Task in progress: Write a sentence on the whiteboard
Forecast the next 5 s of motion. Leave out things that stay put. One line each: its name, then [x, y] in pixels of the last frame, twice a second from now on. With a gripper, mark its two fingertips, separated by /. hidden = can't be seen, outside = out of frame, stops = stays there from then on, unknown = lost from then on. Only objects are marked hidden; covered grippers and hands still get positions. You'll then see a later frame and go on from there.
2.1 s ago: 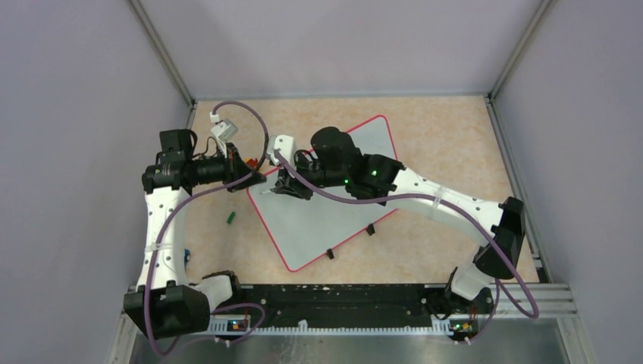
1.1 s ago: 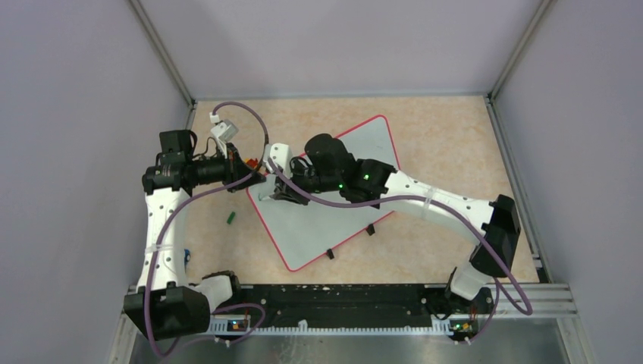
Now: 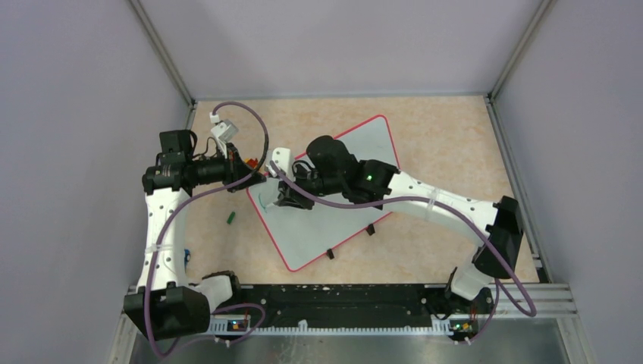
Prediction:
white marker with green tip: [282, 201] [280, 196] [278, 192] [284, 195] [288, 201] [287, 206] [290, 205] [293, 196] [290, 195] [294, 198] [296, 200]
robot's right gripper: [277, 202]/[278, 200] [272, 193]/[273, 190] [273, 192]/[273, 190] [281, 194]/[282, 192] [287, 199]/[287, 196] [281, 207]/[282, 205] [288, 204]/[288, 202] [289, 195]/[290, 192] [287, 195]/[287, 193] [290, 198]/[291, 195] [292, 199]/[293, 197]

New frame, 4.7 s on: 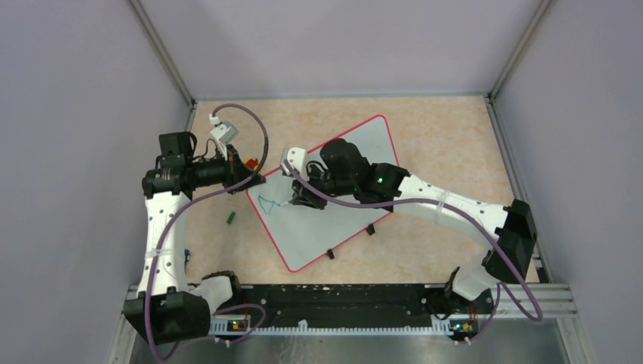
white marker with green tip: [296, 200] [296, 200] [294, 196] [296, 192] [299, 191] stops
robot's right gripper: [292, 199]/[293, 197] [292, 199]/[293, 197] [291, 196]/[292, 194] [292, 191]/[293, 189] [295, 191]/[295, 189] [294, 192]/[295, 190] [297, 192]/[297, 190] [299, 189]/[300, 187] [298, 186]/[299, 184] [294, 190]/[295, 188] [294, 199]/[295, 196]

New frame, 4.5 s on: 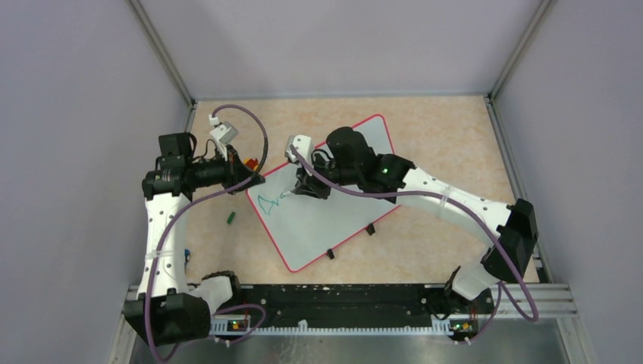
white marker with green tip: [298, 190] [302, 189] [305, 189] [308, 188] [306, 184] [304, 187] [307, 193] [307, 186] [307, 182] [312, 185] [317, 187]
robot's right gripper: [294, 190]/[295, 188] [295, 199]/[295, 197] [302, 192]/[302, 190] [306, 188]/[307, 186] [303, 181]/[303, 179] [300, 189]/[300, 186] [305, 193]/[306, 191] [305, 183]/[305, 181] [303, 182]/[303, 180] [308, 192]/[309, 190] [314, 188]/[315, 186]

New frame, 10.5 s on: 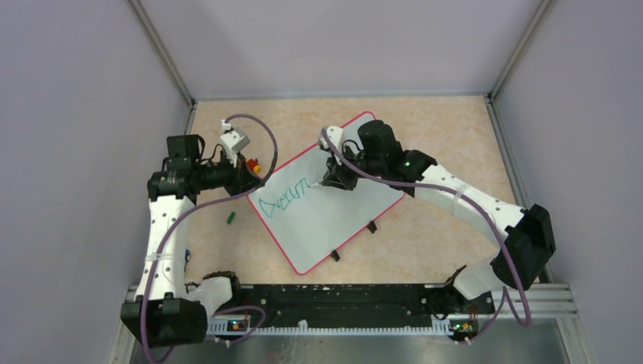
white marker with green tip: [327, 181] [331, 183] [336, 174] [333, 171] [330, 166] [328, 168] [327, 170] [330, 173] [332, 177] [331, 184] [333, 182]
robot's right gripper: [323, 181]/[323, 179] [327, 183]/[327, 181] [334, 173]/[335, 172] [332, 172]/[333, 170] [327, 166]/[328, 164] [325, 165]/[326, 164] [321, 170]/[322, 168] [327, 174]/[328, 172] [331, 175]/[331, 173] [326, 186]/[327, 184] [334, 180]/[335, 178]

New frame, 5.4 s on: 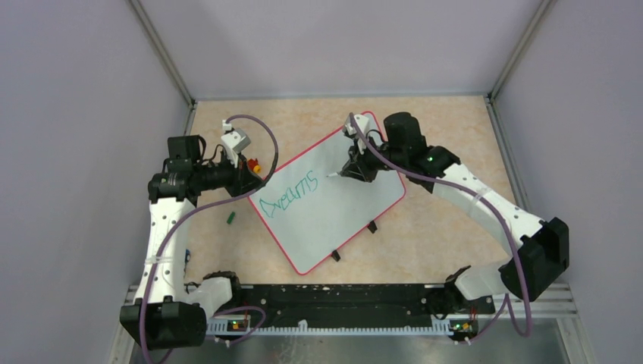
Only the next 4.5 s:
white marker with green tip: [344, 172] [341, 164] [340, 165] [343, 169] [343, 161] [343, 161] [347, 166] [346, 160] stops
robot's right gripper: [341, 172]/[342, 170] [337, 164]/[338, 162] [336, 164]/[337, 162] [340, 169]/[341, 168] [339, 161]/[340, 159] [339, 160]/[340, 158] [342, 166]/[343, 164] [341, 155]/[342, 154] [351, 155]/[352, 153] [349, 158]/[350, 156]

